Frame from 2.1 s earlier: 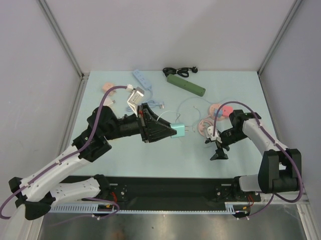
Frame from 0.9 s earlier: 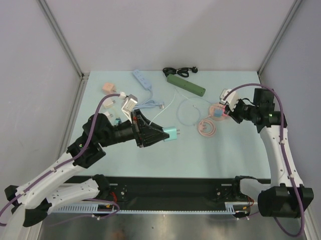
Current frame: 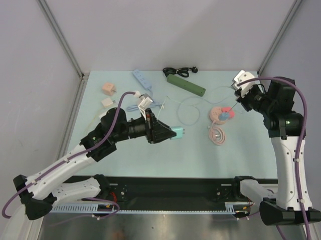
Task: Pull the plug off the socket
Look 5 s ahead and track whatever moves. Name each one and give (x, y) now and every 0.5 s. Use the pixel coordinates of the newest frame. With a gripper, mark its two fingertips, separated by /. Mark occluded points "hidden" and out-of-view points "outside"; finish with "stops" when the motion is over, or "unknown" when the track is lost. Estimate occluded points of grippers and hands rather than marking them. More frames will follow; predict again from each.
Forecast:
teal charger plug: (176, 133) (176, 132) (167, 127) (157, 123) hidden (117, 124) (118, 124) (118, 124) hidden hidden (118, 124)
blue charger plug: (224, 116) (232, 120) (228, 120) (224, 121) hidden (224, 121) hidden (224, 121) stops
robot's left gripper: (174, 130)/(176, 132) (176, 130)/(178, 132) (174, 129)/(176, 131) (152, 121)/(156, 122) (121, 118)/(125, 116) (108, 124)/(112, 121) (107, 123)/(110, 120) (102, 122)/(110, 115) (108, 112)/(120, 107) (161, 118)/(173, 126) (208, 110)/(219, 121)
robot's right gripper: (236, 93)/(236, 93) (227, 96)/(227, 96) (257, 100)/(257, 100) (204, 108)/(204, 108) (130, 117)/(130, 117) (122, 119)/(127, 112) (153, 113)/(158, 100) (201, 118)/(208, 105) (223, 120)/(234, 111) (235, 117)/(247, 113) (240, 115)/(253, 113)

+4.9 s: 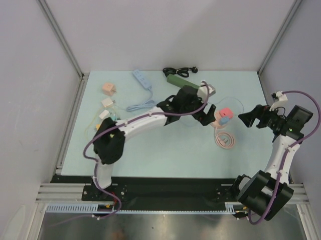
blue charger plug: (224, 121) hidden hidden hidden hidden hidden hidden hidden hidden hidden (213, 111)
pink square plug: (226, 113) (226, 113) (226, 113) (226, 113) (222, 114) (209, 106) (202, 100) (204, 100) (205, 100) stops
round peach socket: (218, 119) (218, 119) (218, 119) (218, 119) (213, 122) (205, 117) (202, 113) (206, 113) (208, 113) (209, 113) (211, 113)
robot's left gripper: (204, 109)/(215, 120) (218, 117)/(228, 126) (218, 118)/(228, 125) (224, 118)/(229, 123) (222, 120)/(226, 123) (207, 111)/(211, 113) (202, 106)/(206, 105) (205, 108)/(209, 106) (207, 106)/(210, 104) (209, 106)/(212, 104) (210, 109)/(213, 107)
robot's right gripper: (239, 115)/(252, 113) (241, 115)/(254, 114) (242, 115)/(254, 114) (242, 115)/(254, 114) (243, 115)/(255, 115) (235, 116)/(244, 115) (212, 120)/(220, 118) (205, 116)/(214, 116) (201, 118)/(210, 119) (207, 117)/(211, 118) (210, 119)/(214, 119)

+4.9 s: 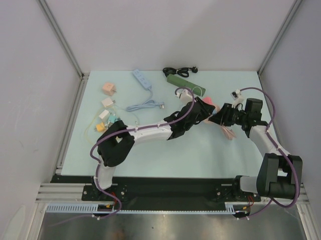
blue charger plug: (213, 111) (213, 111) (213, 112) (215, 110) (215, 110) (216, 108) (217, 103) (212, 95) (173, 97) (124, 80) (123, 94)
pink square plug: (207, 101) (206, 101) (206, 101) (208, 100) (208, 100) (211, 101) (215, 102) stops
round peach socket: (211, 113) (211, 113) (211, 112) (214, 111) (214, 111) (216, 111) (219, 111) stops
robot's left gripper: (210, 108)/(213, 106) (210, 108)/(214, 106) (209, 109)/(213, 107) (214, 109)/(218, 107) (213, 109)/(217, 107) (212, 109)/(216, 107) (217, 107)/(221, 106) (213, 93)/(217, 91) (175, 104)/(179, 104) (123, 80)/(129, 80) (121, 94)/(126, 93)
robot's right gripper: (210, 119)/(214, 119) (211, 118)/(215, 118) (211, 118)/(215, 118) (214, 117)/(218, 117) (214, 117)/(218, 117) (214, 117)/(218, 117) (217, 115)/(221, 115) (221, 117)/(225, 117) stops

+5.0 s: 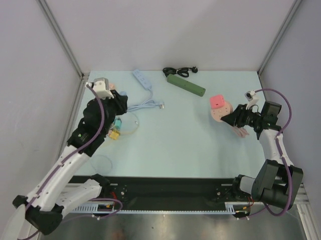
blue charger plug: (123, 95) (116, 117) (114, 119) (111, 120) (111, 121) stops
pink square plug: (217, 101) (217, 101) (217, 101) (217, 101) (215, 103) (210, 108) (197, 117) (194, 119) hidden hidden hidden
round peach socket: (222, 112) (222, 112) (222, 112) (221, 112) (220, 113) (215, 117) (204, 123) (202, 125) (204, 124) stops
robot's left gripper: (120, 97)/(126, 96) (114, 116)/(117, 113) (111, 120)/(114, 115) (104, 112)/(111, 102) (118, 117)/(126, 110) (167, 110)/(177, 112) (184, 109)/(190, 123) (194, 115)/(197, 130) (198, 120)/(198, 123) (198, 119)/(202, 127) (200, 118)/(201, 121)
robot's right gripper: (222, 118)/(225, 117) (222, 118)/(225, 117) (222, 118)/(225, 117) (222, 118)/(225, 117) (221, 119)/(224, 118) (217, 123)/(219, 122) (208, 129)/(209, 127) (205, 133)/(206, 130) (206, 131)/(207, 128) (207, 129)/(208, 126) (208, 127)/(210, 125)

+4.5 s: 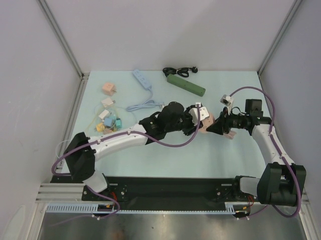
pink square plug: hidden hidden hidden hidden hidden (143, 115) (123, 117) (115, 115) (120, 116) (128, 118) (128, 118)
round peach socket: (205, 123) (205, 125) (204, 127) (204, 129) (210, 125) (217, 121) (218, 120) (218, 120) (219, 119) (222, 119) (232, 117)
robot's left gripper: (198, 118)/(202, 127) (200, 117)/(201, 120) (200, 125)/(202, 127) (199, 124)/(201, 127) (194, 124)/(196, 127) (164, 119)/(166, 121) (116, 116)/(118, 115) (114, 111)/(116, 110) (113, 113)/(118, 108) (108, 103)/(118, 97) (116, 108)/(128, 105)
robot's right gripper: (207, 129)/(209, 126) (208, 127)/(210, 124) (205, 127)/(210, 122) (202, 130)/(203, 128) (206, 125)/(208, 124) (215, 122)/(218, 121) (215, 121)/(218, 120) (216, 121)/(218, 120) (217, 121)/(219, 119) (219, 120)/(222, 119) (229, 119)/(232, 118)

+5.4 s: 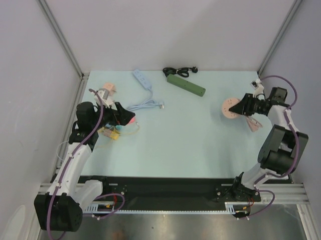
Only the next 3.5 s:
round peach socket: (232, 108) (220, 98) (213, 97) stops
robot's left gripper: (121, 112)/(134, 114) (123, 116)/(136, 118) (124, 117)/(136, 119) (124, 117)/(137, 119) (119, 115)/(133, 117) (107, 117)/(124, 117) (104, 116)/(121, 116) (103, 116)/(121, 115)
robot's right gripper: (229, 109)/(232, 109) (218, 100)/(221, 100) (211, 99)/(213, 99) (216, 97)/(225, 99) (227, 96)/(241, 93) (246, 111)/(266, 110) (253, 120)/(273, 125) (257, 122)/(276, 130)

